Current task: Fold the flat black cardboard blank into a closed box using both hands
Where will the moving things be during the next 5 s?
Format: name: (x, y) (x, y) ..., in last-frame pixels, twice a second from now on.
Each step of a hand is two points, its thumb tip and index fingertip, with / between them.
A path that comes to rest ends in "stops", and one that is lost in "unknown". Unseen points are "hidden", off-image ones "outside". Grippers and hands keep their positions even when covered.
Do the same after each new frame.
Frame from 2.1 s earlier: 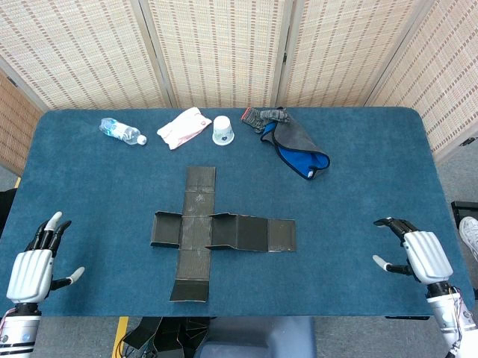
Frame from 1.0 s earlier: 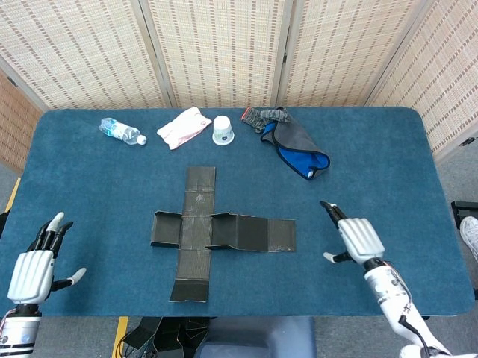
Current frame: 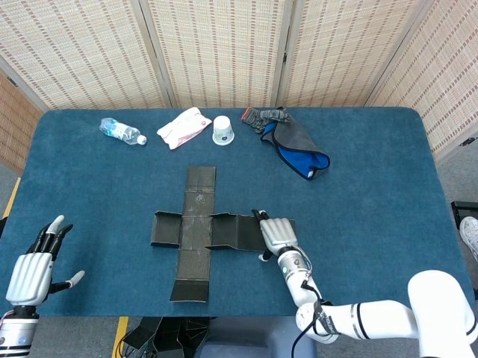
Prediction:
black cardboard box blank: (214, 233) (214, 233) (214, 233) (211, 234) (205, 235) (206, 234) (208, 235) (208, 234) (211, 234) (212, 233) (207, 230)
left hand: (83, 272)/(62, 216) (81, 272)/(59, 217) (81, 271)/(59, 216) (89, 261)/(75, 208) (108, 243)/(109, 193) (125, 241)/(135, 195) (136, 240)/(147, 195) (150, 244)/(159, 195) (162, 245)/(166, 194) (173, 245)/(172, 196) (180, 257)/(182, 207)
right hand: (260, 257)/(255, 211) (254, 256)/(249, 210) (249, 254)/(245, 211) (245, 251)/(239, 211) (240, 248)/(229, 208) (240, 247)/(231, 208) (241, 247)/(232, 208) (239, 247)/(229, 207) (239, 244)/(225, 205) (238, 238)/(219, 202) (221, 229)/(206, 198)

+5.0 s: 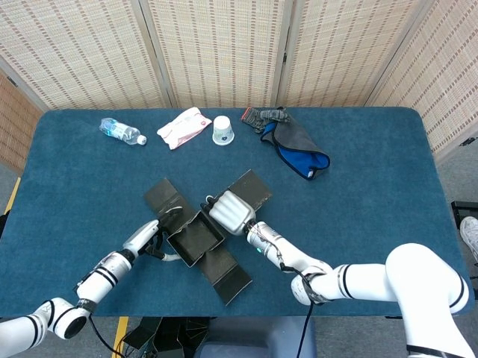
black cardboard box blank: (207, 230) (203, 224) (204, 221) (206, 217) (206, 214) (206, 213) (206, 214) (206, 215) (203, 217) (191, 219) (178, 212)
left hand: (180, 257)/(181, 207) (184, 257)/(185, 209) (185, 250)/(183, 202) (189, 245)/(186, 198) (191, 246)/(190, 201) (192, 247)/(190, 204) (193, 249)/(189, 207) (194, 250)/(189, 211) (190, 249)/(186, 213) (179, 250)/(173, 215) (161, 239)/(154, 207)
right hand: (222, 229)/(207, 198) (215, 226)/(196, 199) (216, 223)/(199, 195) (214, 219)/(199, 190) (210, 217)/(194, 189) (207, 216)/(190, 189) (207, 215)/(189, 188) (207, 214)/(189, 186) (210, 213)/(190, 184) (228, 213)/(200, 176) (258, 226)/(237, 182)

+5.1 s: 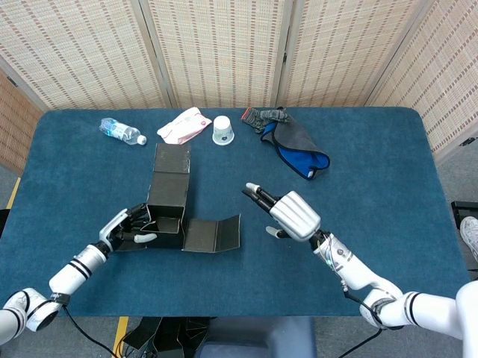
black cardboard box blank: (174, 210) (173, 204) (179, 206) (186, 210) (190, 216) (191, 220) stops
left hand: (156, 236)/(149, 205) (155, 232)/(147, 201) (164, 234)/(157, 202) (173, 239)/(168, 205) (180, 247)/(177, 209) (185, 253)/(182, 213) (186, 255)/(183, 215) stops
right hand: (267, 229)/(247, 184) (256, 235)/(243, 187) (242, 241)/(224, 187) (229, 241)/(209, 188) (224, 243)/(197, 196) (220, 244)/(190, 203) (217, 244)/(189, 209) (214, 247)/(190, 222) (214, 250)/(195, 231) (213, 252)/(198, 236) (211, 252)/(198, 240)

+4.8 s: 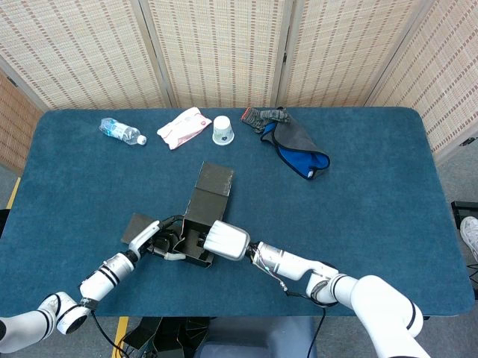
black cardboard box blank: (191, 221) (192, 220) (192, 220) (199, 220) (200, 216) (200, 217) (199, 217) (199, 217) (198, 216) (195, 214) (189, 209)
left hand: (185, 257)/(184, 216) (186, 257)/(184, 216) (186, 257)/(185, 217) (187, 257)/(192, 218) (188, 257)/(193, 218) (183, 253)/(186, 214) (172, 248)/(173, 208) (164, 245)/(164, 202) (161, 245)/(162, 200) (155, 243)/(155, 198) (153, 242)/(152, 198)
right hand: (211, 252)/(199, 240) (210, 252)/(196, 240) (211, 252)/(197, 241) (215, 254)/(201, 242) (217, 249)/(199, 233) (222, 248)/(199, 221) (239, 258)/(224, 220) (245, 274)/(245, 226) (227, 271)/(235, 224) (216, 261)/(227, 220) (217, 243)/(221, 203)

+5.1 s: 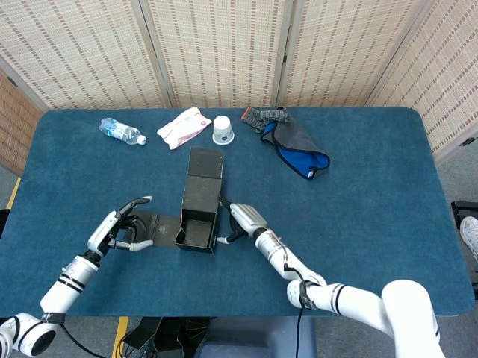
black cardboard box blank: (188, 208) (187, 209) (187, 209) (187, 209) (186, 208) (199, 196) (223, 194) (210, 210) (206, 209) (209, 208) (213, 206)
left hand: (152, 242)/(152, 198) (154, 244)/(155, 200) (154, 245)/(155, 200) (151, 244)/(151, 199) (147, 242)/(147, 197) (134, 235)/(130, 189) (115, 223)/(88, 174) (138, 230)/(121, 172) (153, 231)/(138, 173) (166, 228)/(157, 178) (181, 226)/(182, 188)
right hand: (217, 239)/(220, 199) (223, 240)/(226, 198) (220, 255)/(226, 213) (212, 251)/(220, 211) (208, 250)/(218, 212) (216, 239)/(230, 199) (239, 234)/(258, 198) (233, 247)/(248, 213) (226, 250)/(241, 213) (223, 252)/(238, 214) (222, 254)/(235, 214)

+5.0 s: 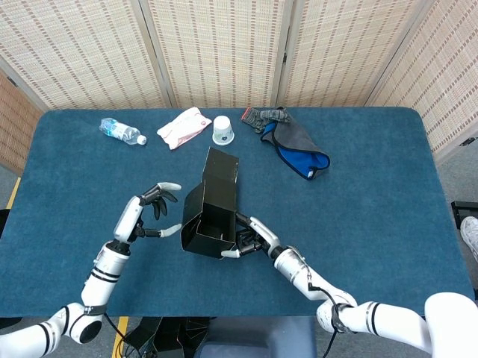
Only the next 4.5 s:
black cardboard box blank: (213, 206) (212, 205) (211, 205) (210, 206) (207, 210) stops
left hand: (181, 225)/(181, 187) (185, 236)/(195, 196) (186, 241)/(205, 198) (188, 246)/(214, 204) (189, 251)/(219, 217) (191, 256)/(218, 229) (190, 255)/(212, 232) (189, 250)/(208, 228) (186, 248)/(204, 227) (186, 248)/(203, 227)
right hand: (222, 254)/(235, 214) (222, 253)/(234, 213) (223, 253)/(233, 212) (223, 253)/(231, 213) (222, 253)/(229, 213) stops

